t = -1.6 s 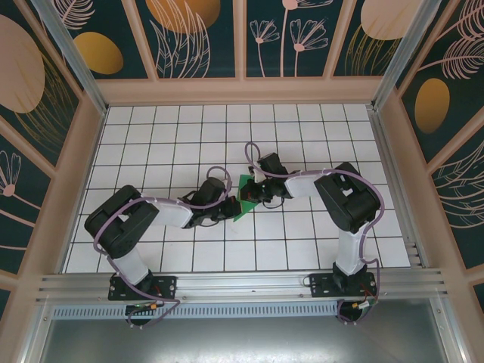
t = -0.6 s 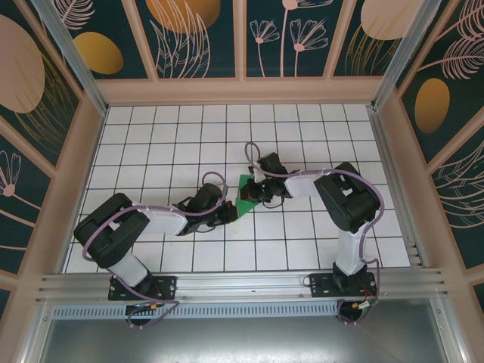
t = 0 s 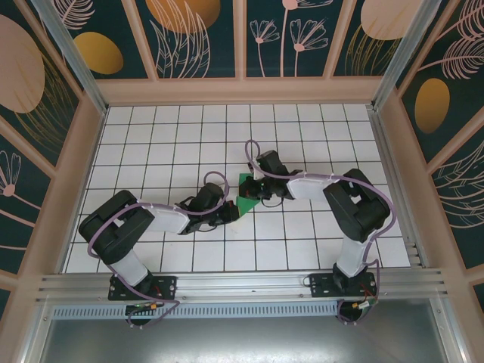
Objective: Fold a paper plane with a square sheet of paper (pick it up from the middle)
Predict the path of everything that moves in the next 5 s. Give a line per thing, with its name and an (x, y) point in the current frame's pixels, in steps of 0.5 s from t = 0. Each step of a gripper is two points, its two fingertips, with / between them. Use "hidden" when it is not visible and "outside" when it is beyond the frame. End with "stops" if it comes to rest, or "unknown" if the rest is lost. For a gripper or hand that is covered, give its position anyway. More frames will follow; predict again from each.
green folded paper: (247, 194) (252, 187) (257, 181) (260, 178) (260, 178) (253, 194) (253, 195) (252, 196) (255, 189) (261, 178) (258, 183)
robot's left gripper: (238, 214)/(238, 213) (238, 214)/(239, 213) (238, 214)/(238, 214) (237, 212)/(239, 212) (243, 189)/(248, 188) (248, 196)/(248, 195) (243, 206)/(244, 206) (246, 204)/(246, 204) (245, 207)/(245, 207) (243, 208)/(244, 208) (246, 199)/(247, 199)
robot's right gripper: (239, 193)/(240, 193) (241, 201)/(241, 201) (255, 177)/(255, 177) (272, 160)/(275, 161) (256, 176)/(257, 176) (248, 192)/(249, 192) (247, 193)/(248, 193) (247, 192)/(247, 193) (255, 185)/(255, 185) (272, 161)/(272, 161) (258, 179)/(258, 180)

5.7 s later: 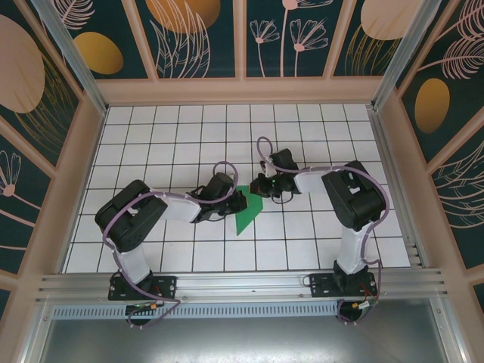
robot's left gripper: (245, 204)/(245, 204) (244, 205)/(245, 205) (221, 187)/(241, 181) (206, 195)/(227, 186) (206, 195)/(227, 186) (206, 195)/(227, 186) (222, 194)/(232, 190) (240, 199)/(241, 199) (238, 201)/(238, 201) stops
robot's right gripper: (251, 191)/(251, 191) (267, 173)/(269, 174) (253, 189)/(262, 194) (245, 196)/(254, 200) (241, 197)/(249, 201) (242, 196)/(251, 200) (244, 191)/(253, 196) (249, 193)/(257, 199) (246, 193)/(254, 198) (245, 195)/(251, 199) (242, 196)/(246, 199)

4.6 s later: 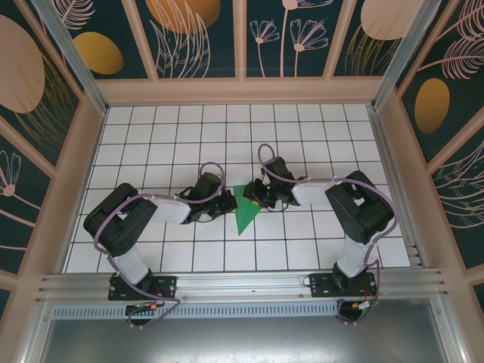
green folded paper: (246, 205) (246, 203) (248, 182) (249, 165) (243, 162) (234, 163) (216, 166) (207, 186) (205, 190) (205, 190) (220, 190)
robot's left gripper: (236, 204)/(236, 204) (234, 201)/(234, 200) (219, 196)/(229, 190) (225, 186)/(234, 175) (236, 180)/(238, 174) (237, 178)/(237, 177) (205, 175)/(206, 175) (197, 194)/(207, 194) (196, 179)/(218, 174) (157, 193)/(178, 179) (160, 197)/(180, 182)
robot's right gripper: (244, 196)/(250, 199) (241, 198)/(244, 200) (240, 198)/(240, 198) (245, 160)/(245, 160) (239, 159)/(239, 160) (239, 163)/(241, 167) (258, 159)/(271, 166) (272, 162)/(287, 172) (249, 171)/(263, 179) (201, 191)/(209, 193) (216, 200)/(224, 199)

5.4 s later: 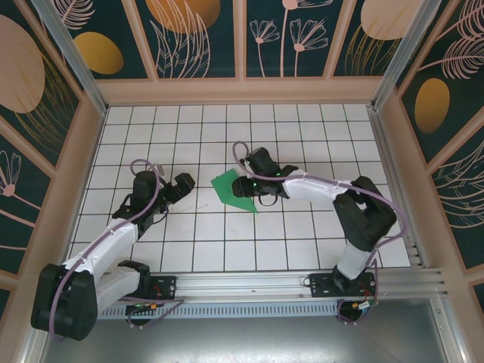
robot's left gripper: (173, 193)/(191, 180) (189, 199)/(205, 186) (201, 201)/(214, 190) (207, 203)/(217, 194) (214, 201)/(220, 194) (217, 201)/(224, 194) (220, 201)/(227, 194) (218, 202)/(225, 194) (224, 200)/(229, 195) (227, 196)/(227, 195) (227, 193)/(228, 193)
robot's right gripper: (235, 190)/(244, 189) (231, 188)/(240, 190) (237, 197)/(244, 198) (236, 195)/(242, 198) (238, 195)/(243, 198) (238, 195)/(243, 199) (238, 195)/(243, 199) (239, 196)/(243, 199) (239, 196)/(243, 199) (238, 197)/(245, 200) (239, 202)/(250, 195)

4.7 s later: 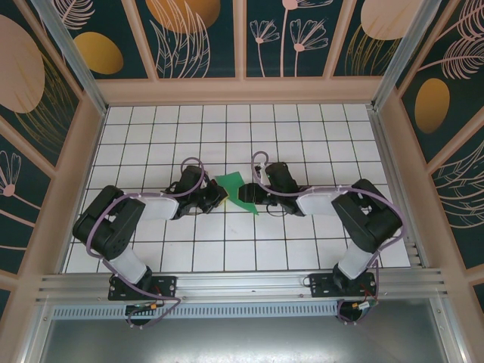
green folded paper: (236, 191) (235, 189) (234, 189) (232, 191) (229, 194) (225, 196) (220, 198) stops
robot's left gripper: (227, 196)/(227, 195) (228, 192)/(228, 192) (227, 193)/(228, 192) (227, 192)/(227, 192) (209, 182)/(216, 174) (200, 198)/(208, 189) (207, 201)/(212, 196) (213, 201)/(217, 197) (217, 204)/(221, 200) (219, 203)/(222, 201) (219, 199)/(221, 196)
robot's right gripper: (239, 194)/(249, 194) (238, 207)/(248, 198) (236, 205)/(244, 195) (235, 199)/(240, 194) (235, 197)/(237, 196) (231, 202)/(232, 201) (226, 203)/(227, 203) stops

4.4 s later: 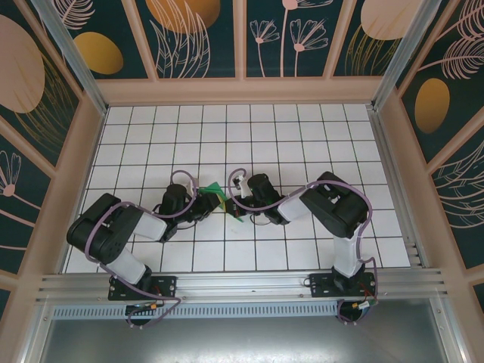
robot's right gripper: (224, 206)/(224, 206) (224, 206)/(224, 206) (223, 206)/(225, 206) (224, 206)/(229, 205) (227, 206)/(234, 204) (231, 208)/(236, 205) (235, 209)/(236, 208) (231, 207)/(232, 207) (230, 210)/(230, 210) stops

